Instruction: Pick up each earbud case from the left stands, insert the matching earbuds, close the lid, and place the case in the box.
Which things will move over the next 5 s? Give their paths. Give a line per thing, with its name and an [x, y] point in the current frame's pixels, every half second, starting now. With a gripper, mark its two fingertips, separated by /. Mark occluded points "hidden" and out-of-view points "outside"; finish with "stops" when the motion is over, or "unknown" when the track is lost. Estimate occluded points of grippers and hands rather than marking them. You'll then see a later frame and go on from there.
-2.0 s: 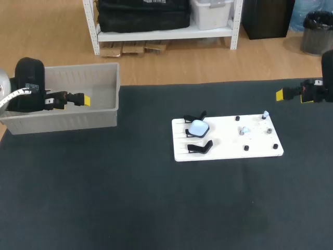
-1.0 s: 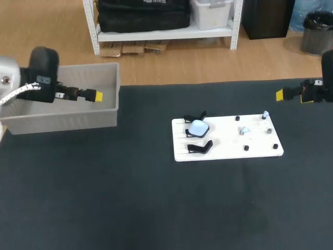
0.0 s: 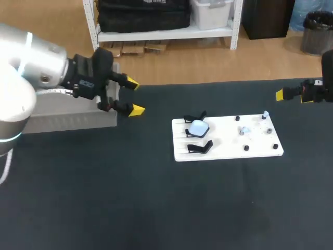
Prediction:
light blue earbud case: [198, 128] [198, 128] [198, 128] [198, 128] [198, 128] [198, 128] [198, 128] [198, 128] [198, 128] [198, 126] [197, 106]
robot's left gripper: [136, 87]/[141, 110] [159, 101]/[160, 123] [170, 114]/[171, 134] [184, 123]/[184, 136] [187, 123]/[187, 133] [190, 123]/[190, 133] [192, 126]/[192, 134] [194, 126]/[194, 133] [197, 127]/[197, 134] [197, 126]/[197, 131] [197, 107]/[197, 112]

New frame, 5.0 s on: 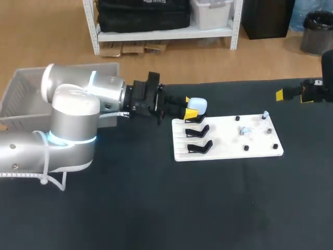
light blue earbud case: [197, 106] [195, 106] [195, 108] [198, 112] [201, 116] stops
robot's left gripper: [197, 107]/[197, 112] [194, 107]/[195, 113] [196, 105]/[196, 111] [199, 113]/[199, 119] [202, 117]/[202, 122] stops
robot's right gripper: [278, 99]/[301, 101] [278, 99]/[301, 101] [278, 99]/[301, 101] [266, 104]/[288, 102] [247, 118]/[268, 113] [224, 125]/[246, 119] [211, 129]/[233, 123] [203, 125]/[227, 120] [205, 122]/[229, 119] [207, 120]/[231, 117] [208, 105]/[232, 103]

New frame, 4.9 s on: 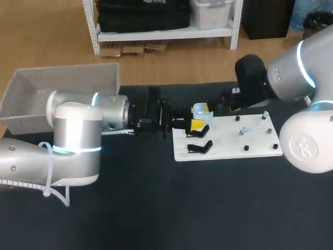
light blue earbud: [265, 114] [265, 114] [265, 114] [265, 114] [265, 114] [265, 114] hidden hidden hidden [266, 105] [249, 105]
robot's right gripper: [207, 111]/[231, 109] [234, 100]/[258, 92] [262, 112]/[287, 98] [259, 118]/[283, 105] [258, 118]/[277, 108] [262, 118]/[273, 113] [263, 119]/[271, 115] [265, 118]/[270, 116] [265, 115]/[269, 113] [267, 110]/[272, 108] [244, 110]/[250, 108]

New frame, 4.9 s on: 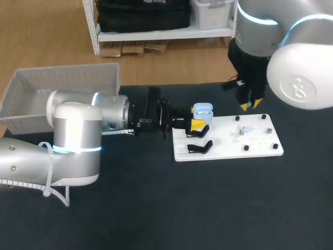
light blue earbud case: [203, 114] [203, 114] [203, 114] [205, 115] [209, 116] [211, 116] stops
light blue earbud: [249, 105] [246, 106] [225, 107] [217, 108] [217, 108] [217, 109] [216, 109] [216, 110] stops
robot's left gripper: [203, 117]/[204, 122] [203, 117]/[204, 122] [203, 117]/[204, 122] [204, 117]/[204, 122] [210, 117]/[210, 123] [212, 119]/[212, 125] stops
robot's right gripper: [247, 108]/[253, 106] [244, 110]/[250, 108] [220, 112]/[226, 112] [214, 108]/[220, 109] [215, 110]/[221, 111] [219, 112]/[225, 113] [217, 114]/[223, 115] [216, 113]/[222, 114] [215, 112]/[221, 113] stops

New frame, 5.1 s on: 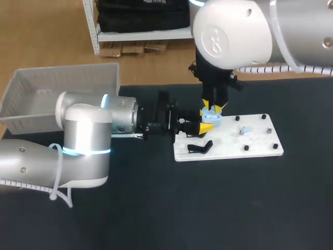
light blue earbud: [213, 109] [214, 111] [214, 112] [214, 113] [214, 113] [215, 114] stops
robot's right gripper: [213, 112]/[218, 114] [214, 113]/[219, 116] [214, 114]/[219, 116] [215, 114]/[220, 116] [215, 115]/[219, 117] [210, 110]/[223, 116] [234, 97]/[249, 103] [258, 109]/[276, 115] [251, 126]/[266, 129] [244, 131]/[257, 132] [241, 130]/[253, 131]

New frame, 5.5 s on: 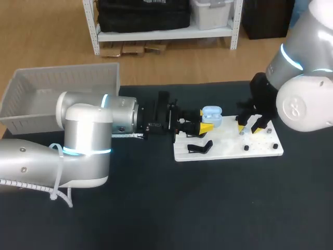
light blue earbud: [245, 130] [245, 130] [245, 130] [245, 124] [246, 111] [242, 103] [232, 104] [222, 105] [218, 107] [214, 109] [211, 111]
robot's right gripper: [241, 131]/[252, 133] [242, 132]/[250, 133] [243, 133]/[248, 134] [243, 127]/[248, 127] [254, 111]/[259, 112] [233, 104]/[239, 104] [234, 103]/[240, 103] [219, 108]/[225, 106] [212, 109]/[217, 106] [211, 111]/[216, 108] [209, 115]/[214, 112]

